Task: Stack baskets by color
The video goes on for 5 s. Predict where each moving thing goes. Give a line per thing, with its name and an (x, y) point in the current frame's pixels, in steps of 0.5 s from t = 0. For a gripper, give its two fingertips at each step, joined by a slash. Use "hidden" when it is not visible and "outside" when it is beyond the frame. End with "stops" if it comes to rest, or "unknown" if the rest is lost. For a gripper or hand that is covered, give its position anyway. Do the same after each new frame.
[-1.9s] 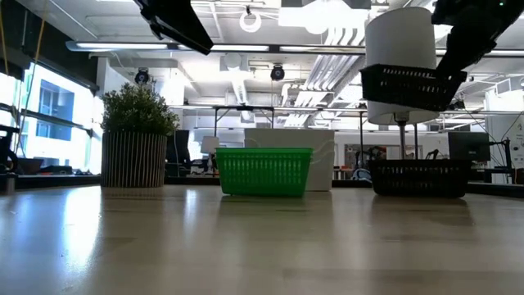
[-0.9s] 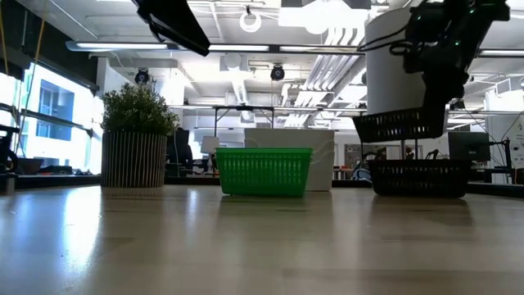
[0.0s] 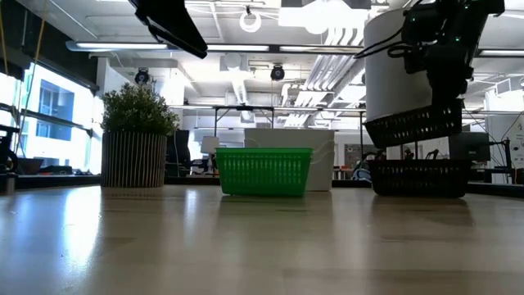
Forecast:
black plastic basket: (414, 125) (416, 138) (411, 149) (411, 151) (413, 157) (415, 169) stops
left gripper: (206, 49)/(203, 57) (206, 49)/(203, 57) (206, 49)/(203, 57) (205, 51)/(202, 59) (205, 51)/(201, 59) (205, 51)/(201, 59) (201, 53)/(200, 63) (208, 67)/(207, 77) (224, 111)/(223, 114) (245, 139)/(243, 141) (255, 151)/(253, 152)
right gripper: (438, 117)/(441, 118) (436, 127)/(440, 128) (428, 138)/(431, 138) (423, 140)/(426, 140) (420, 142)/(420, 140) (421, 140)/(418, 139) (399, 124)/(397, 126) (402, 147)/(399, 146) (425, 174)/(422, 169) (442, 179)/(437, 173) (420, 161)/(419, 158)

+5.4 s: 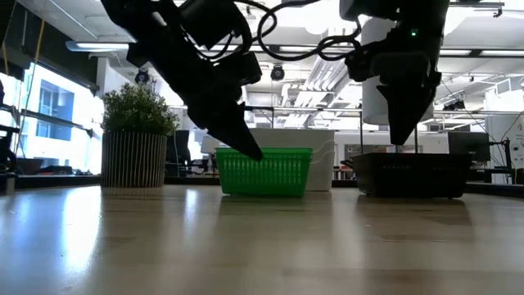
left gripper: (260, 158)/(258, 159) (272, 153)/(268, 155) (278, 138)/(273, 142) (284, 124)/(278, 129) (244, 75)/(227, 83) (199, 59)/(161, 72) (157, 60)/(127, 89) (129, 52)/(112, 101) (130, 49)/(110, 90) (127, 52)/(108, 92) (123, 55)/(106, 93)
right gripper: (396, 144)/(399, 143) (394, 143)/(396, 142) (390, 142)/(393, 142) (386, 142)/(389, 142) (353, 95)/(356, 96) (358, 69)/(378, 69) (382, 72)/(425, 81) (398, 66)/(434, 95) (406, 86)/(442, 115) stops

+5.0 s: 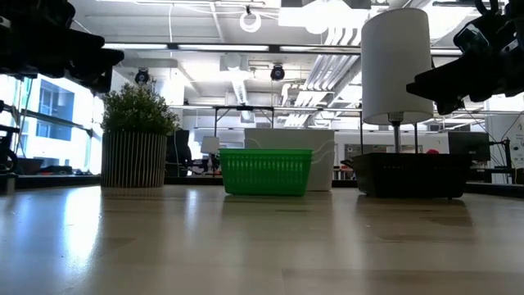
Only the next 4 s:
left gripper: (123, 55)/(106, 93) (126, 66)/(105, 99) stops

